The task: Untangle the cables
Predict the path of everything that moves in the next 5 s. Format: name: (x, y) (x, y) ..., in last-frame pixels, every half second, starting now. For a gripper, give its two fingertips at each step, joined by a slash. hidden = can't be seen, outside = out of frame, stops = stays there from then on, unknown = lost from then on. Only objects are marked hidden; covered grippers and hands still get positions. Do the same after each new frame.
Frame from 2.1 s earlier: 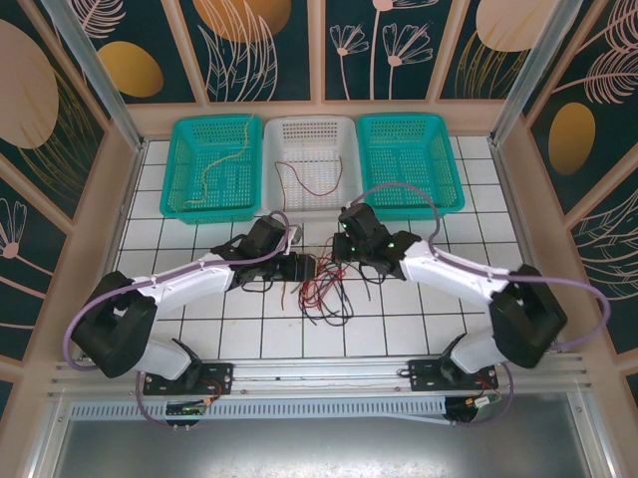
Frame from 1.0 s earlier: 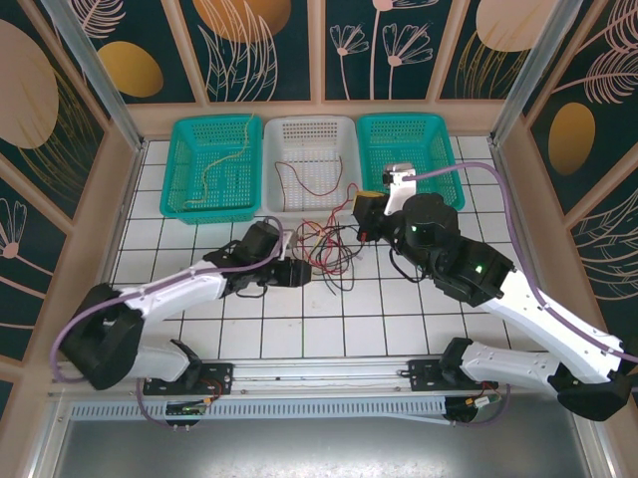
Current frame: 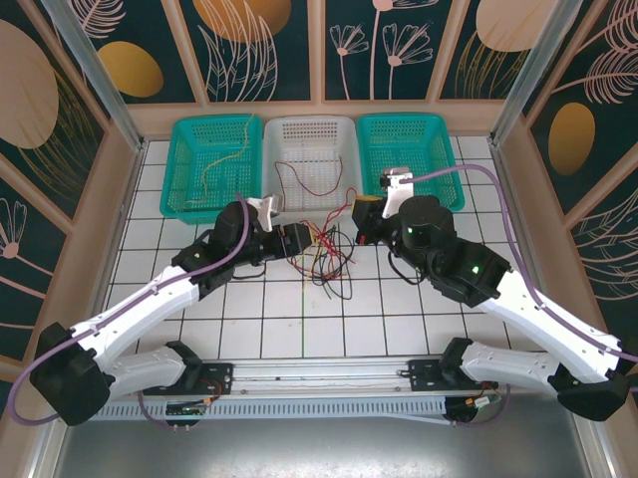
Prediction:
red cable: (329, 229) (320, 231) (311, 233) (305, 234) (309, 234) (309, 234) (306, 234) (295, 227) (297, 212) (296, 224) (298, 220)
red cable: (313, 254) (307, 257) (301, 261) (296, 264) (296, 263) (296, 263) (294, 264) (286, 266) (282, 258) (276, 258) (276, 258)
red cable: (321, 258) (314, 263) (307, 269) (301, 272) stops
yellow cable: (311, 252) (297, 260) (283, 269) (273, 275) (283, 270) (291, 268) (284, 269) (264, 281) (275, 288) stops
black cable: (330, 256) (325, 261) (319, 267) (315, 271) (315, 271) (315, 271) (314, 271) (310, 274) (311, 278) stops
black cable: (332, 270) (325, 276) (318, 282) (312, 287) (312, 287) (312, 287) (311, 287) (307, 291) (309, 295) stops
black cable: (325, 263) (318, 268) (311, 272) (307, 276) (309, 277) (309, 277) (308, 277) (302, 278) (303, 281) stops
black cable: (336, 259) (333, 264) (330, 269) (328, 273) (328, 273) (329, 274) (329, 274) (328, 277) (330, 285) stops
robot's left gripper: (300, 237)/(312, 234) (308, 231)/(309, 231) (274, 244)/(274, 244) (263, 257)/(263, 256) (271, 243)/(271, 243) (271, 243)/(271, 243) (265, 251)/(265, 251) (260, 266)/(262, 257) (248, 266)/(258, 250) (241, 182)/(267, 174) (278, 180)/(305, 194)
robot's right gripper: (355, 201)/(355, 201) (357, 202)/(357, 202) (382, 205)/(382, 205) (364, 192)/(367, 193) (322, 208)/(341, 210) (320, 200)/(334, 203) (323, 195)/(324, 195) (306, 180)/(306, 179) (304, 165)/(304, 165) (297, 184)/(298, 183) (311, 175)/(311, 175)

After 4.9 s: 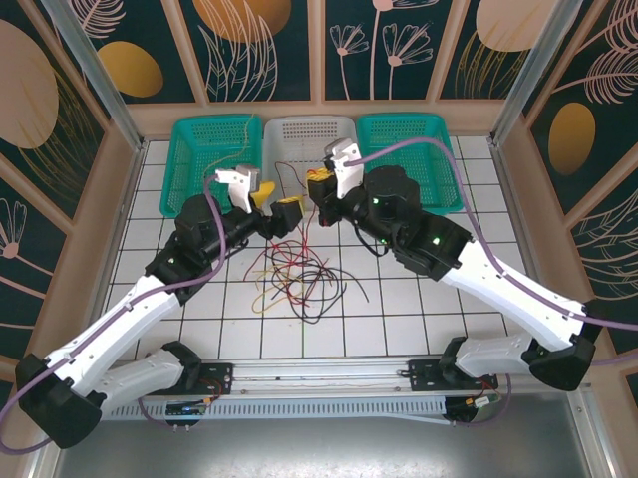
red cable: (299, 221) (296, 217) (296, 211) (295, 205) (293, 198) (287, 184) (289, 168) (307, 156) (320, 152) (323, 164) (322, 166)
robot's left gripper: (274, 185)/(301, 197) (286, 178)/(310, 191) (272, 167)/(272, 167) (268, 163)/(269, 163) (255, 167)/(255, 167) (238, 159)/(238, 159) (231, 142)/(231, 142) (268, 127)/(269, 127) (280, 117)/(292, 114) (270, 132)/(290, 128) (260, 198)/(277, 196)
robot's right gripper: (308, 177)/(308, 177) (306, 179)/(306, 179) (321, 196)/(321, 196) (310, 229)/(336, 223) (310, 228)/(325, 228) (337, 236)/(342, 236) (348, 235)/(369, 234) (339, 264)/(362, 264) (376, 256)/(398, 262) (364, 259)/(386, 264) (316, 282)/(330, 284)

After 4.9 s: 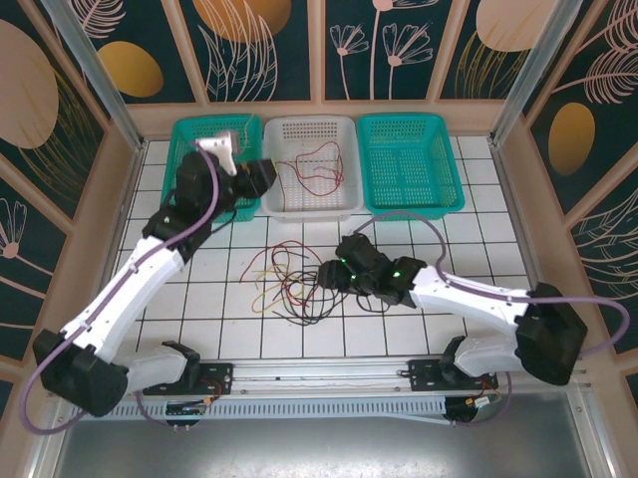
black cable: (307, 283) (307, 283) (313, 266) (321, 247) (334, 225) (338, 221) (340, 219) (340, 218) (344, 215) (352, 214) (358, 212)
black cable: (305, 294) (305, 294) (311, 288) (319, 282) (332, 278) stops
robot's left gripper: (252, 165)/(271, 162) (274, 217)/(289, 216) (289, 230)/(303, 230) (313, 227)/(323, 232) (335, 238)/(343, 247) (337, 239)/(339, 240) (334, 232)/(344, 242) (304, 203)/(325, 221) (330, 214)/(346, 238) (341, 227)/(341, 227) (333, 226)/(334, 226)
robot's right gripper: (323, 276)/(340, 278) (309, 281)/(316, 282) (310, 257)/(310, 257) (330, 221)/(330, 221) (340, 200)/(340, 200) (353, 196)/(353, 196) (353, 197)/(353, 197) (354, 195)/(354, 195) (347, 189)/(347, 189) (359, 183)/(359, 183) (379, 182)/(379, 182)

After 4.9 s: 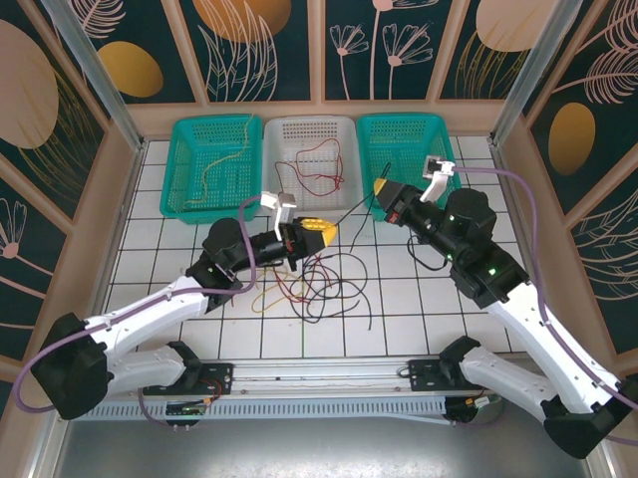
black cable: (359, 212) (352, 207) (349, 196) (341, 201) (339, 200) (343, 195) (349, 189) (358, 183) (386, 155) (414, 169) (411, 169)
robot's left gripper: (334, 228)/(335, 228) (324, 214)/(330, 226) (285, 188)/(306, 188) (315, 210)/(330, 211) (329, 215)/(341, 215) (339, 216)/(346, 216) (345, 216)/(345, 216) (333, 229)/(334, 230) (300, 218)/(325, 226) (274, 223)/(303, 223) (264, 236)/(287, 230)
robot's right gripper: (378, 182)/(378, 182) (372, 178)/(372, 178) (364, 164)/(364, 164) (356, 168)/(356, 168) (355, 170)/(355, 170) (354, 168)/(354, 168) (364, 160)/(364, 160) (374, 152)/(374, 152) (406, 107)/(406, 107) (420, 115)/(428, 125) (377, 171)/(391, 177)

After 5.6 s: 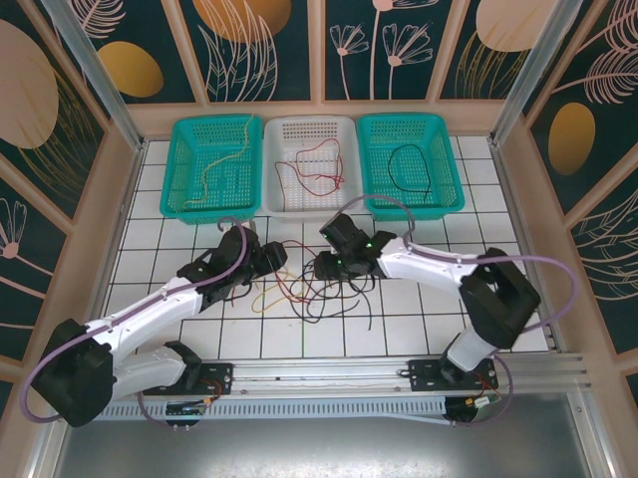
black cable: (315, 292) (313, 293) (310, 294) (309, 266) (314, 230) (312, 209) (304, 203) (328, 210) (377, 167) (400, 148) (404, 166)
black cable: (332, 278) (331, 278) (330, 278) (319, 279) (313, 278) stops
black cable: (338, 301) (338, 301) (338, 301) (337, 313) stops
robot's left gripper: (262, 259)/(281, 252) (260, 259)/(278, 251) (263, 257)/(280, 250) (287, 242)/(301, 237) (295, 229)/(309, 225) (301, 221)/(308, 220) (278, 195)/(279, 195) (264, 200)/(280, 203) (267, 217)/(288, 217) (269, 232)/(291, 229) (269, 236)/(289, 233)
robot's right gripper: (320, 271)/(333, 269) (312, 274)/(324, 272) (318, 276)/(318, 276) (312, 247)/(312, 247) (336, 209)/(336, 209) (344, 200)/(344, 200) (343, 216)/(343, 216) (353, 214)/(353, 214) (414, 151)/(414, 152) (427, 116)/(444, 126) (394, 184)/(412, 190)

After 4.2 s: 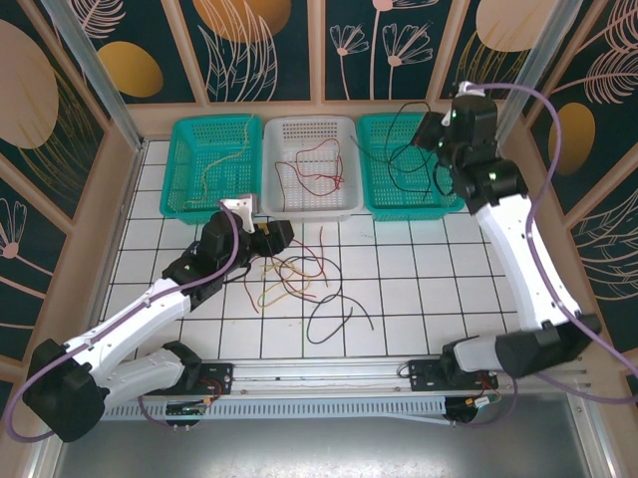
black cable: (398, 137) (401, 155) (404, 166) stops
black cable: (311, 278) (311, 278) (311, 278) (311, 278) (309, 276) (308, 265) (307, 250) (307, 236) (311, 226) (314, 224) (308, 205)
black cable: (336, 318) (336, 318) (336, 318) (336, 318) (333, 318) (330, 314) (328, 309) stops
robot's left gripper: (269, 225)/(290, 224) (269, 232)/(290, 230) (272, 242)/(289, 239) (277, 271)/(289, 268) (283, 277)/(286, 276) (284, 245)/(284, 245) (287, 216)/(287, 216) (299, 212)/(299, 212) (306, 213)/(307, 213) (322, 216)/(322, 216) (303, 187)/(303, 187)
robot's right gripper: (427, 120)/(427, 120) (421, 140)/(438, 149) (368, 230)/(386, 233) (350, 245)/(368, 248) (350, 238)/(367, 242) (340, 227)/(358, 231) (309, 206)/(325, 209) (303, 172)/(317, 177) (314, 171)/(314, 171) (300, 171)/(300, 171) (331, 171)/(359, 167)

